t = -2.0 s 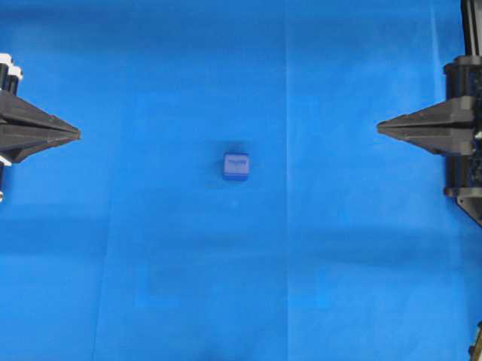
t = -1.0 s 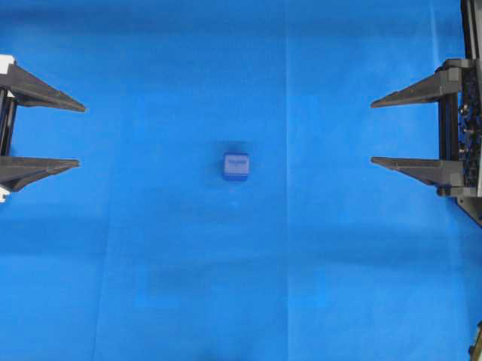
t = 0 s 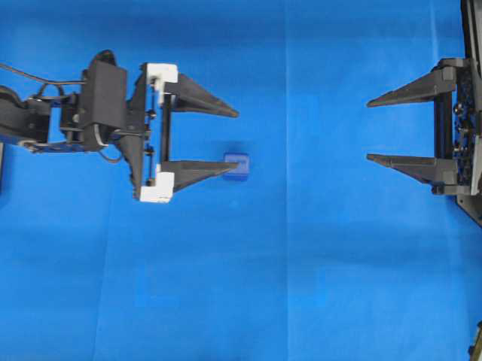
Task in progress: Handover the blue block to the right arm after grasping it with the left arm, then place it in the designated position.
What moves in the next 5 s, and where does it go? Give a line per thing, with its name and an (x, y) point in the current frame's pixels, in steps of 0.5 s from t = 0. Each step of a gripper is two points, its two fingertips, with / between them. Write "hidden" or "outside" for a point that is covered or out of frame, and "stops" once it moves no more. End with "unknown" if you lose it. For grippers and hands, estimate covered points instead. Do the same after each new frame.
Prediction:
robot's left gripper: (239, 107)/(237, 172) (248, 108)/(247, 171) (249, 130)/(249, 189) (248, 132)/(246, 190) (247, 132)/(246, 190) (247, 132)/(246, 190) (247, 132)/(246, 189) (249, 144)/(249, 196) (248, 154)/(249, 201) (247, 158)/(248, 200) (247, 166)/(248, 191)
robot's right gripper: (375, 163)/(372, 99) (374, 163)/(371, 99) (372, 164)/(369, 100) (372, 164)/(368, 100) (372, 164)/(368, 100) (372, 164)/(368, 100) (370, 165)/(367, 101) (370, 165)/(367, 101) (367, 163)/(365, 100) stops

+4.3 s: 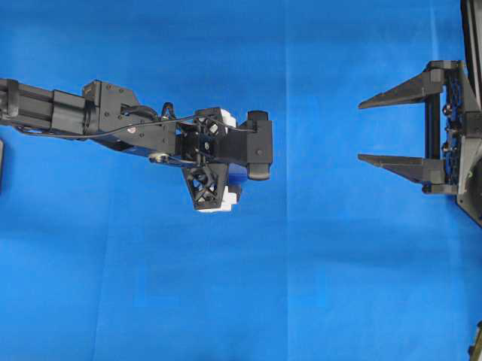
blue block: (236, 167) (235, 164) (234, 161) (232, 155) (229, 145) (227, 139) (226, 137) (222, 133) (217, 129) (205, 123) (200, 121)
robot's left gripper: (248, 156)/(249, 202) (247, 166)/(247, 191) (246, 165)/(247, 190) (244, 155)/(244, 183) (242, 136)/(242, 168) (241, 134)/(240, 166) (241, 134)/(240, 166) (236, 134)/(236, 166) (230, 120)/(230, 154) (212, 108)/(211, 143) (212, 109)/(211, 144)

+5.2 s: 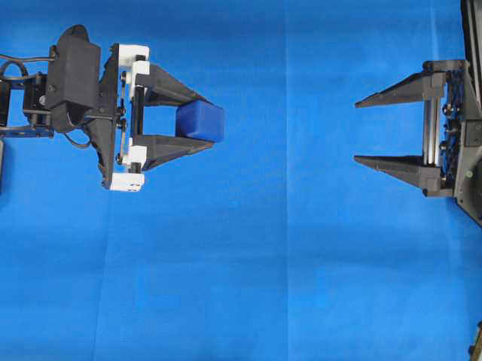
robot's right gripper: (362, 168)/(359, 101) (359, 160)/(361, 110) (358, 157)/(365, 124) (358, 158)/(366, 125) (358, 158)/(366, 125) (358, 158)/(366, 125) (324, 158)/(326, 124) (251, 156)/(240, 121) (208, 153)/(191, 118) (207, 143)/(194, 123) (207, 141)/(194, 121)

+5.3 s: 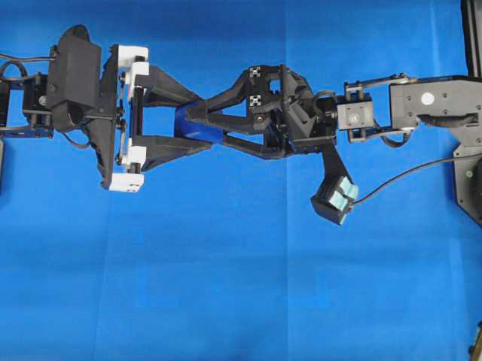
blue block: (199, 123) (196, 126) (200, 126) (251, 121) (290, 117) (296, 115) (300, 114) (300, 114) (300, 114) (302, 115) (305, 118)
robot's left gripper: (211, 108)/(210, 144) (211, 91)/(210, 158) stops
robot's right gripper: (207, 142)/(194, 122) (207, 141)/(195, 123) (214, 141)/(203, 124) (275, 135)/(270, 116) (300, 130)/(296, 110) (306, 130)/(303, 98) (308, 132)/(308, 97) stops

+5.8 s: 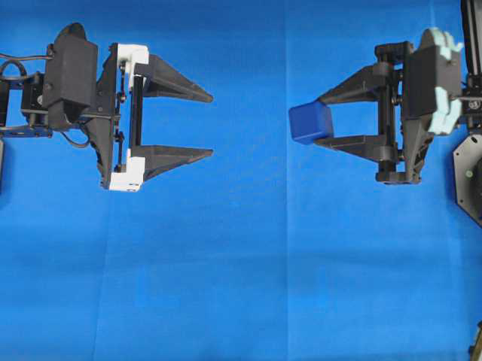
blue block: (311, 123) (301, 130) (291, 137) (281, 144) (256, 154) (231, 164) (230, 166) (235, 166) stops
robot's right gripper: (317, 138)/(318, 108) (323, 142)/(324, 113) (322, 143)/(323, 114) (285, 160)/(286, 133) (249, 176)/(251, 153) (231, 181)/(234, 159) (231, 181)/(234, 160) (229, 190)/(238, 146) (232, 182)/(240, 137) (264, 166)/(268, 113) (297, 156)/(299, 99)

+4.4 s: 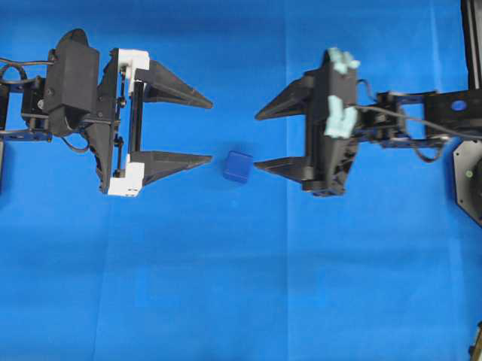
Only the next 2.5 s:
robot's right gripper: (254, 169)/(260, 117) (296, 156)/(298, 99) (297, 154)/(298, 96) (311, 154)/(309, 93) stops

